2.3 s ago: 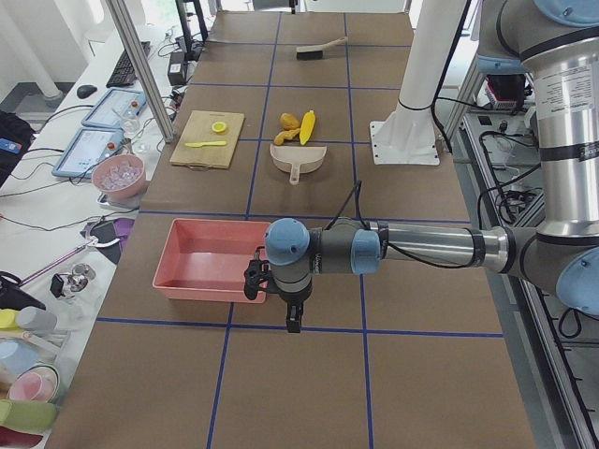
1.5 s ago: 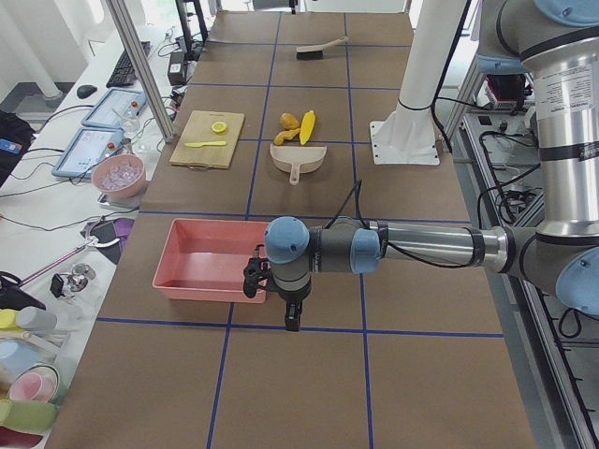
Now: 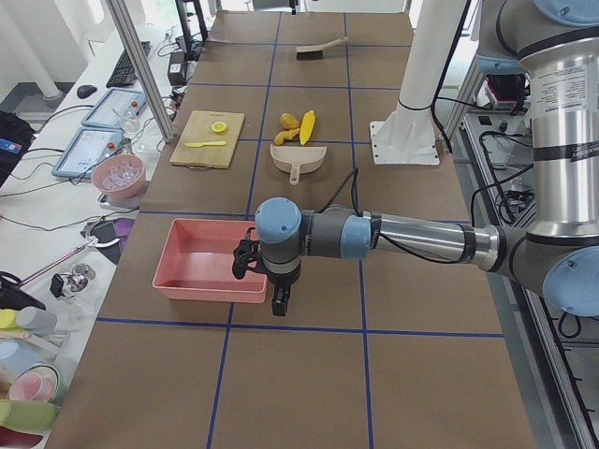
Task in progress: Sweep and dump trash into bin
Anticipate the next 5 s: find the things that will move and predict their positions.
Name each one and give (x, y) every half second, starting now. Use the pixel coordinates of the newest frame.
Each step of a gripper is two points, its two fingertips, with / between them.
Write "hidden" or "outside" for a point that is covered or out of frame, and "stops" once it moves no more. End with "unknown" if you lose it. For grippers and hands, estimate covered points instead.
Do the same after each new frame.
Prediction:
robot's left gripper: (283, 310)/(290, 277) (262, 276)/(274, 248) (246, 224)/(265, 203) (245, 182)/(267, 166) (252, 160)/(276, 148) (263, 136)/(288, 128) (267, 134)/(292, 129) (269, 149)/(294, 146) (282, 160)/(307, 159) (290, 161)/(313, 161) (289, 157)/(312, 153)
robot's right gripper: (293, 14)/(295, 6) (293, 14)/(295, 5) (293, 14)/(295, 5) (293, 13)/(295, 5) (294, 13)/(296, 5) (311, 11)/(313, 4) (328, 19)/(328, 12) (334, 28)/(332, 21) (336, 38)/(334, 31) (339, 44)/(335, 37) (338, 49)/(335, 43)

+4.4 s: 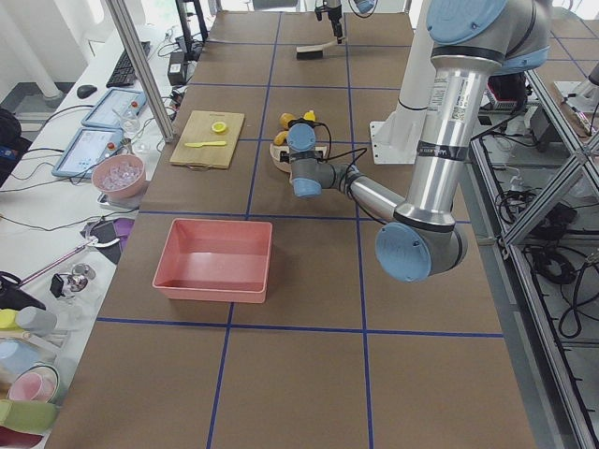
hand brush with black bristles: (316, 50) (316, 50) (316, 50) (316, 53) (317, 64) (319, 83) (317, 97) (315, 107) (314, 116) (314, 126) (315, 132)
yellow corn cob: (307, 126) (307, 126) (307, 126) (307, 126) (307, 126) (307, 126) (307, 126) (306, 132) (304, 140) (302, 148) (302, 152)
brown potato: (289, 122) (289, 122) (289, 122) (289, 122) (289, 122) (289, 122) (289, 122) (288, 124) (286, 129) (284, 133) (284, 136)
ginger root: (285, 137) (285, 137) (285, 137) (285, 137) (285, 137) (285, 137) (285, 137) (283, 138) (280, 141) (277, 143) (274, 144)
robot's right gripper: (338, 43)/(335, 36) (338, 48)/(335, 42) (337, 48)/(336, 46) (338, 47)/(337, 45) (339, 59)/(338, 57) (342, 81)/(342, 79) (342, 94)/(341, 91) (338, 108)/(338, 105) (335, 117)/(335, 114) (338, 125)/(339, 122) (341, 131)/(341, 127)

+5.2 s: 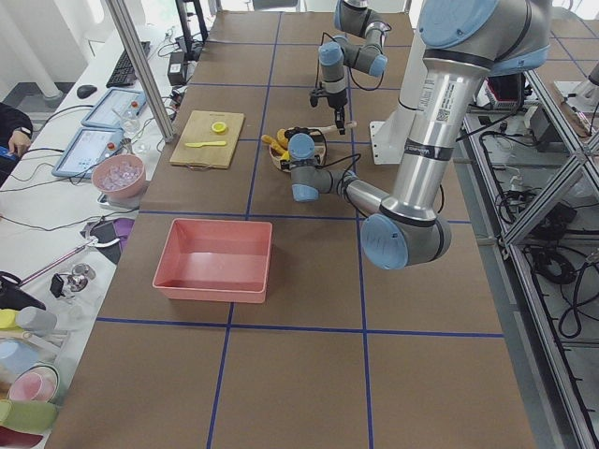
hand brush with black bristles: (315, 134) (318, 121) (320, 109) (305, 113) (293, 117) (285, 123) (286, 128) (294, 132) (298, 136) (298, 127) (296, 113)
robot's right gripper: (341, 132)/(341, 129) (347, 120)/(347, 117) (347, 106)/(347, 102) (333, 111)/(331, 108) (314, 111)/(312, 108) (304, 118)/(303, 115) (312, 123)/(310, 120) (319, 125)/(317, 122) (326, 129)/(324, 126) (328, 129)/(326, 126) (326, 116)/(324, 113)

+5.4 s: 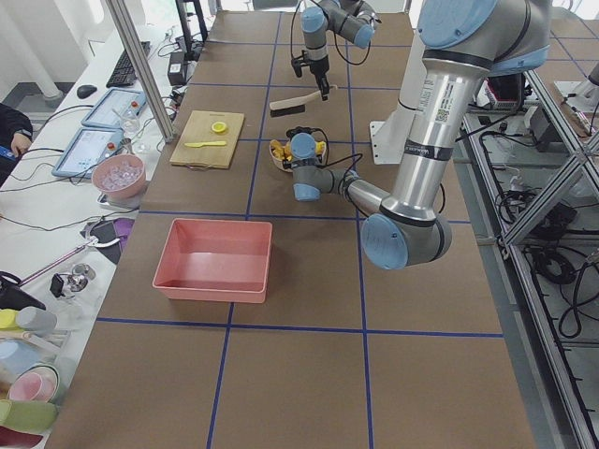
beige dustpan: (298, 160) (298, 158) (298, 157) (296, 152) (292, 143) (281, 132) (265, 119) (253, 110) (245, 101) (239, 100) (234, 100)
hand brush with black bristles: (295, 103) (285, 77) (291, 55) (296, 43) (301, 40) (303, 41) (304, 45) (305, 47) stops
yellow corn cob: (305, 152) (305, 150) (305, 148) (304, 143) (302, 134) (292, 123) (276, 110) (263, 100) (253, 92) (246, 91) (242, 92)
brown potato: (292, 148) (292, 147) (292, 146) (290, 140) (288, 130) (277, 117) (262, 102) (250, 92) (239, 84) (232, 83) (228, 85)
ginger root: (279, 151) (279, 150) (279, 148) (277, 143) (274, 133) (262, 121) (245, 107) (232, 98) (222, 91) (215, 91) (210, 92)
robot's left gripper: (293, 166)/(311, 164) (295, 166)/(309, 164) (298, 166)/(306, 165) (298, 165)/(306, 164) (299, 156)/(307, 154) (289, 143)/(297, 141) (275, 132)/(283, 130) (267, 125)/(275, 123) (259, 118)/(267, 116) (250, 115)/(257, 113) (248, 118)/(255, 115)
robot's right gripper: (323, 98)/(321, 95) (311, 73)/(310, 70) (314, 55)/(314, 52) (321, 37)/(321, 34) (324, 37)/(324, 34) (324, 40)/(324, 37) (325, 44)/(324, 42) stops

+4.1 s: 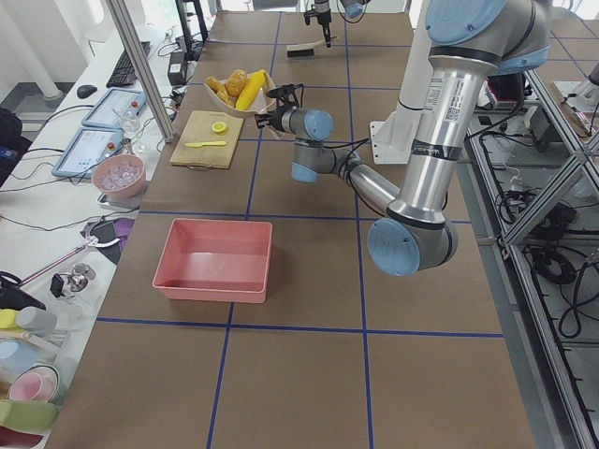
beige dustpan: (242, 99) (237, 100) (232, 101) (228, 107) (227, 131) (226, 154) (226, 177) (230, 193) (231, 193) (229, 189) (224, 180)
yellow corn cob: (250, 90) (245, 91) (240, 92) (235, 99) (230, 123) (224, 147) (221, 178) (222, 231) (216, 266) (213, 286) (214, 286)
brown potato: (236, 82) (231, 84) (226, 85) (222, 94) (217, 125) (212, 155) (206, 195) (199, 257) (196, 251) stops
ginger root: (219, 90) (214, 91) (209, 93) (206, 102) (209, 139) (212, 175) (216, 212) (221, 247) (227, 245) (227, 246) (222, 252)
robot's left gripper: (256, 117)/(264, 114) (249, 116)/(257, 113) (247, 119)/(255, 116) (244, 120)/(251, 117) (242, 129)/(247, 122) (248, 155)/(251, 146) (258, 183)/(257, 173) (263, 184)/(257, 176) (263, 181)/(257, 174) (263, 179)/(257, 171) (257, 170)/(252, 161)
robot's right gripper: (328, 47)/(328, 44) (328, 47)/(328, 43) (328, 46)/(326, 39) (321, 35)/(319, 27) (309, 17)/(308, 8) (306, 11)/(307, 2) stops

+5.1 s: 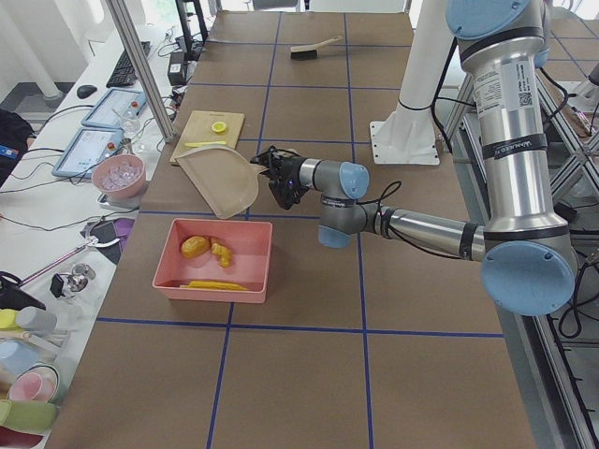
beige dustpan: (223, 179) (223, 170) (223, 161) (225, 146) (232, 143) (239, 146) (247, 149) (273, 159) (286, 158) (295, 155) (293, 152)
robot's left gripper: (256, 169)/(252, 160) (258, 170)/(253, 160) (256, 167)/(255, 156) (254, 162)/(259, 152) (251, 164)/(259, 159) (245, 159)/(254, 161) (253, 165)/(262, 166) (277, 172)/(286, 173) (290, 167)/(299, 167) (292, 164)/(300, 164) (290, 161)/(298, 161)

